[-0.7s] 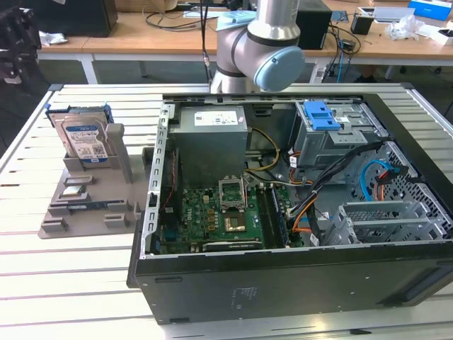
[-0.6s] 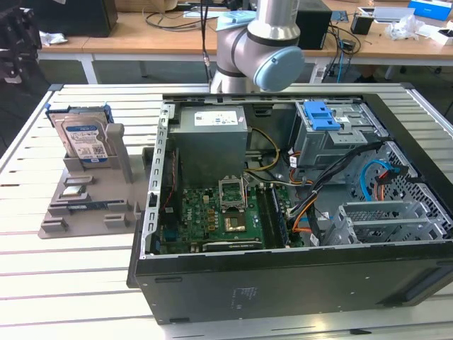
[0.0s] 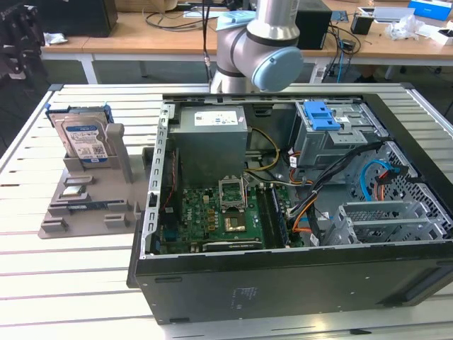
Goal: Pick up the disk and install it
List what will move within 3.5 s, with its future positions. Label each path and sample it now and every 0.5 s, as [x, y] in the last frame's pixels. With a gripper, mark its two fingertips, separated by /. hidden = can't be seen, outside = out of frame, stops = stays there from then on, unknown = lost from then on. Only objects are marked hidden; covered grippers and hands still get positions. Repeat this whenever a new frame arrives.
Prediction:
gripper: [40, 78]/[30, 90] [43, 75]/[34, 87] [45, 73]/[36, 85] [47, 71]/[38, 82] [48, 69]/[39, 81] [50, 67]/[41, 79] [53, 67]/[44, 78] [56, 69]/[48, 80]

